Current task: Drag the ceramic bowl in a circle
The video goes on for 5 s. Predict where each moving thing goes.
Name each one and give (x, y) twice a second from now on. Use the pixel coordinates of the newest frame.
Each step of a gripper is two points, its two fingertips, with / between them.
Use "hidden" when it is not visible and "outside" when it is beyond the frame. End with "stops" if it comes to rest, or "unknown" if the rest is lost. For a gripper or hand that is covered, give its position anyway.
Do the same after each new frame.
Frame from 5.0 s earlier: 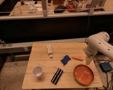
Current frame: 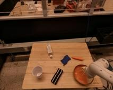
orange ceramic bowl: (84, 75) (84, 75) (84, 75) (85, 76) (85, 76) (85, 76) (86, 77) (86, 77) stops
robot's right gripper: (88, 83)/(81, 70) (88, 83)/(81, 70) (89, 83)/(82, 70) (89, 83)/(83, 70) (90, 83)/(83, 70) (90, 83)/(84, 70) (90, 83)/(84, 70) (90, 84)/(84, 71) (90, 84)/(84, 71) (92, 84)/(85, 71) (96, 84)/(88, 69)

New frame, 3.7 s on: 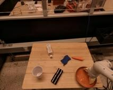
orange ceramic bowl: (86, 77) (87, 77) (87, 77) (87, 77) (87, 77) (86, 76) (85, 75) (84, 74) (83, 72) (82, 71) (81, 70)
robot's right gripper: (90, 84)/(84, 71) (91, 84)/(84, 71) (94, 84)/(86, 70) (98, 85)/(89, 70) (100, 89)/(90, 75) outside/(89, 77) (97, 87)/(91, 81) (94, 86)/(90, 82) (92, 83)/(90, 81) (90, 81)/(89, 80) (89, 80)/(88, 79)

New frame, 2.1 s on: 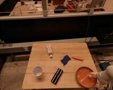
orange ceramic bowl: (87, 77) (86, 76) (85, 75) (84, 73) (83, 72) (82, 71) (81, 69) (80, 68) (79, 67) (78, 66) (77, 64)
robot's right gripper: (100, 89)/(90, 76) (100, 89)/(89, 77) (96, 87)/(91, 81) (94, 86)/(90, 82) (91, 82)/(90, 81) (90, 81)/(89, 79) (89, 79)/(87, 78) (88, 77)/(86, 76) (87, 75)/(86, 74) (86, 73)/(85, 71) (86, 70)/(85, 69)

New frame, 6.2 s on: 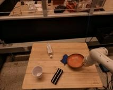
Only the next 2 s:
orange ceramic bowl: (76, 61) (74, 64) (75, 72) (86, 73) (94, 70)
robot's right gripper: (84, 66)/(83, 66) (82, 69)/(82, 69) (84, 77)/(84, 77) (95, 79)/(95, 78) (106, 78)/(106, 77)

